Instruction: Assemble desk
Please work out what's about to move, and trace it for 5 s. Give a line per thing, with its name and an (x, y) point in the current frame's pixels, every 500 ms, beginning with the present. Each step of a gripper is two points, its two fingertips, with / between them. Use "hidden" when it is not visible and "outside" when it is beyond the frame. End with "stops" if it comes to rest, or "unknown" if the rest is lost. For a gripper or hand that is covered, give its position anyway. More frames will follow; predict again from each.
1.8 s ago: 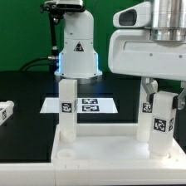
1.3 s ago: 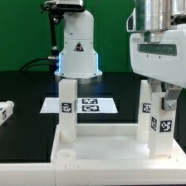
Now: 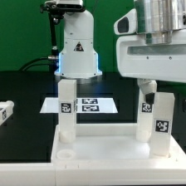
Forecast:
gripper: (153, 103)/outside (152, 105)/(179, 108) (155, 105)/(168, 109) (158, 105)/(162, 109) (150, 101)/(184, 107) (148, 105)/outside (156, 105)/(183, 106) (154, 105)/(166, 109) (156, 105)/(161, 109) (156, 102)/(168, 110) (151, 102)/(183, 108)

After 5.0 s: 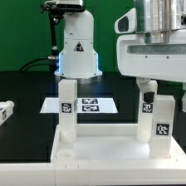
white desk leg: (162, 128) (162, 128) (161, 127) (161, 127) (161, 128) (158, 127) stops
gripper: (151, 102)/(183, 108) (144, 105)/(184, 107) (155, 105)/(172, 107) (158, 104)/(167, 108) (165, 105)/(164, 109) (164, 96)/(166, 104) (152, 77)/(154, 81) (141, 75)/(146, 77) (99, 68)/(117, 66) (65, 74)/(93, 70) (25, 80)/(57, 77)

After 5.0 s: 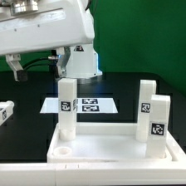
white desk leg: (1, 114) (1, 114) (1, 114) (1, 114) (1, 114) (1, 114) (1, 114) (1, 114) (3, 112) (1, 94) (1, 94)
gripper: (25, 80)/(57, 77) (9, 89)/(38, 87) (0, 95)/(28, 96) outside/(15, 100) outside/(4, 105) outside outside/(6, 112) outside/(5, 118) outside outside outside

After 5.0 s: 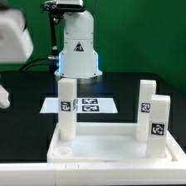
white desk leg: (158, 127) (158, 127) (158, 127) (158, 127) (158, 127) (158, 127) (157, 127) (154, 127) stops
white desk leg: (1, 94) (1, 97) (44, 74) (48, 84) (53, 101) (61, 115) (63, 119) (61, 124) (59, 123) stops
gripper: outside outside (39, 49)/(57, 49) (38, 59)/(56, 59) (46, 83)/(64, 84) (56, 92)/(73, 93) (55, 98)/(72, 99) (51, 102)/(74, 104) (39, 100)/(77, 102) (46, 96)/(82, 95) (45, 103)/(80, 103)

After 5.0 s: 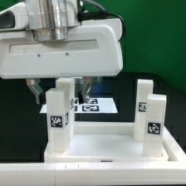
white desk leg: (155, 126) (158, 126) (158, 123) (158, 123) (158, 123) (158, 123) (158, 124) (159, 123) (160, 126) (161, 128) (161, 128)
white desk leg: (58, 123) (62, 124) (66, 126) (65, 126) (65, 126) (64, 126) (62, 125) (64, 125) (64, 126) stops
white desk top: (107, 144) (109, 144) (107, 143) (107, 143) (107, 143) (107, 143) (108, 144) (110, 144) (111, 145) stops
gripper: (45, 103)/(80, 103) (56, 103)/(70, 104) (70, 104)/(74, 109) (67, 103)/(75, 110) (56, 101)/(85, 106) (39, 108)/(79, 108) (51, 108)/(68, 108) (59, 106)/(64, 109) (64, 106)/(63, 110) (68, 105)/(67, 112) (61, 107)/(80, 114)

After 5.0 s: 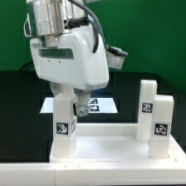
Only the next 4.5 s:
white desk leg: (161, 128) (162, 127) (162, 127) (162, 127) (162, 127) (162, 127) (162, 127) (162, 127) (161, 126) (156, 128)
white desk leg: (65, 127) (64, 127) (65, 127) (65, 127) (66, 127) (66, 127) (67, 128) (66, 126) (67, 126) (60, 123)
white desk top: (112, 146) (112, 146) (112, 146) (112, 146) (112, 146) (112, 146) (112, 146) (112, 145) (112, 144) (110, 142)
gripper: (61, 107)/(80, 114) (58, 109)/(81, 112) (63, 108)/(71, 112) (77, 109)/(74, 114) (66, 107)/(77, 113) (55, 108)/(86, 112) (59, 110)/(86, 111) (70, 108)/(79, 113) (76, 109)/(77, 114) (76, 108)/(66, 114)

